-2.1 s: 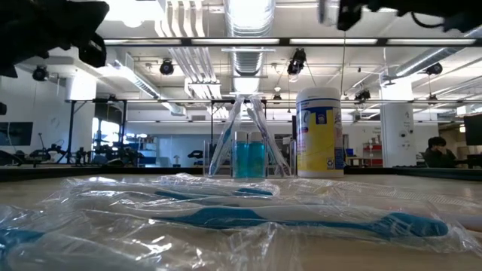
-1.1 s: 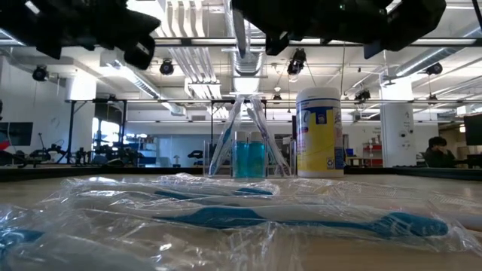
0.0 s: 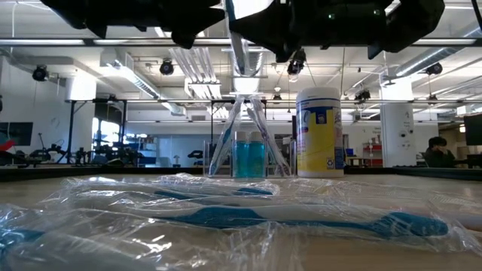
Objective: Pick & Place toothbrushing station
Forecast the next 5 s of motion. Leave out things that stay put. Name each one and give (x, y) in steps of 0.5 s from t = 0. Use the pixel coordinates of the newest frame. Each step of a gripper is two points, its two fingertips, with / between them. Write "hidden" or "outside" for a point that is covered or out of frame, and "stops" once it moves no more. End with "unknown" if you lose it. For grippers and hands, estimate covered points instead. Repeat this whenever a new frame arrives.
wrapped blue toothbrush: (234, 28) (234, 28) (234, 28) (224, 27) (172, 22) (121, 17) (105, 23) (106, 38) (107, 41) (113, 27) (148, 10)
robot's left gripper: (222, 13)/(215, 1) (231, 13)/(225, 1) (233, 12)/(231, 9) (228, 7)/(228, 6) outside (117, 6)/(115, 4) (100, 12)/(98, 10) (107, 38)/(106, 37) (105, 33)/(104, 32) (117, 36)/(116, 35) outside
robot's right gripper: (229, 27)/(229, 28) (229, 28)/(229, 29) (229, 28)/(229, 29) (229, 27)/(230, 32) (258, 8)/(258, 21) (325, 2)/(324, 3) (358, 10)/(357, 11) (361, 12)/(361, 13) (374, 10)/(374, 10) (378, 13)/(378, 13) (380, 6)/(380, 6)

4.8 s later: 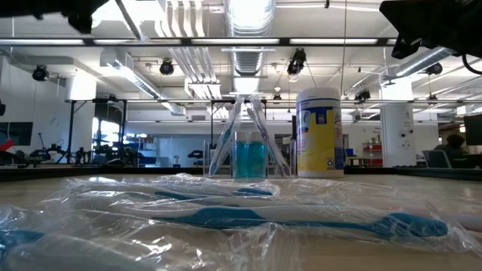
wrapped blue toothbrush: (121, 5) (189, 18) (207, 73) (219, 108) (221, 124) (223, 132) (224, 134) (227, 134) stops
robot's left gripper: outside (188, 3)/(188, 2) (210, 68)/(210, 68) (221, 100)/(221, 100) (223, 123)/(224, 123) (224, 129)/(224, 129) (222, 132)/(224, 131) (223, 130)/(225, 128) (222, 96)/(221, 90) (165, 42)/(163, 39) (124, 29)/(124, 29)

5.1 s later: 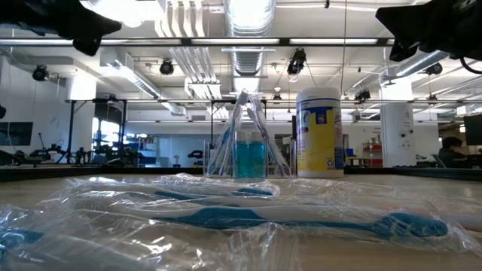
robot's left gripper: (123, 33)/(123, 33) (115, 42)/(115, 42) (110, 57)/(110, 57) (109, 58)/(109, 58) (112, 66)/(111, 65) (112, 67)/(111, 66) (113, 62)/(112, 61) (113, 62)/(112, 61) (113, 61)/(112, 61) (113, 64)/(112, 64) (113, 66)/(111, 65)
robot's right gripper: (376, 13)/(376, 13) (374, 16)/(374, 16) (372, 19)/(372, 19) (370, 23)/(369, 23) (338, 29)/(338, 29) (336, 56)/(336, 56) (332, 87)/(332, 87) (375, 134)/(374, 145) (369, 161)/(368, 172) (375, 229)/(372, 221) (379, 223)/(379, 223)

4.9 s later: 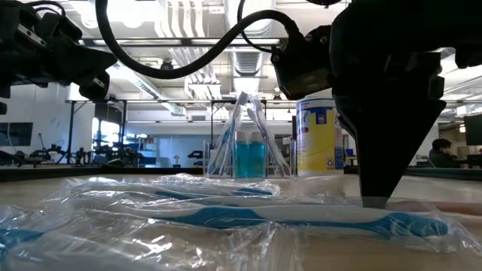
wrapped orange toothbrush: (393, 201) (384, 88) (364, 6) (363, 5) (376, 12) (378, 34) (347, 47) (307, 60) (276, 76) (276, 108) (278, 129)
robot's left gripper: (113, 66)/(111, 65) (113, 66)/(112, 66) (113, 67)/(112, 66) (113, 68)/(112, 67) (119, 72)/(119, 71) (121, 69)/(121, 69) (125, 75)/(124, 75) stops
robot's right gripper: (379, 224)/(378, 223) (337, 90)/(337, 90) outside outside outside outside outside (294, 3)/(294, 3) (272, 55)/(272, 55) (270, 91)/(270, 91) (270, 111)/(270, 111)

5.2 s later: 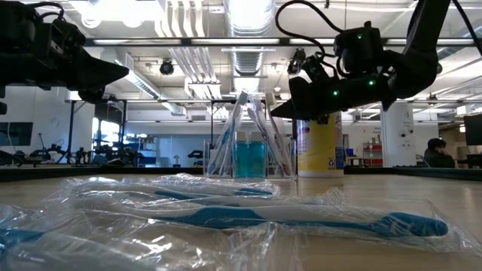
robot's right gripper: (270, 114)/(270, 114) (270, 113)/(270, 113) (270, 116)/(273, 117) (276, 72)/(280, 76) outside/(333, 1) outside (387, 15)/(387, 15) (381, 38)/(381, 38) (375, 48)/(375, 48) (343, 58)/(343, 59) (289, 64)/(289, 64)

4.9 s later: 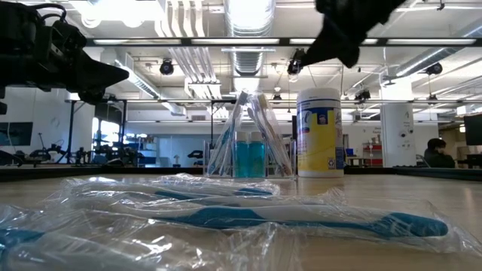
wrapped blue toothbrush: (211, 184) (211, 184) (211, 184) (211, 184) (214, 184) (208, 166) (210, 36) (230, 23) (241, 28) (217, 34) (181, 26)
robot's left gripper: (125, 81)/(124, 80) (125, 81)/(124, 80) (125, 81)/(124, 80) (125, 82)/(124, 81) (125, 82)/(124, 81) (125, 82)/(124, 81) (125, 83)/(124, 82) (125, 84)/(124, 83) (126, 53)/(126, 52) (139, 35)/(129, 27) (157, 21)/(144, 7)
robot's right gripper: (301, 63)/(301, 63) (243, 82)/(246, 86) (200, 144)/(216, 151) (192, 174)/(211, 178) (203, 195)/(219, 195) (204, 184)/(205, 184) (177, 27)/(178, 28) (215, 8)/(215, 9) (231, 8)/(230, 9) (211, 22)/(211, 22) (169, 20)/(170, 21)

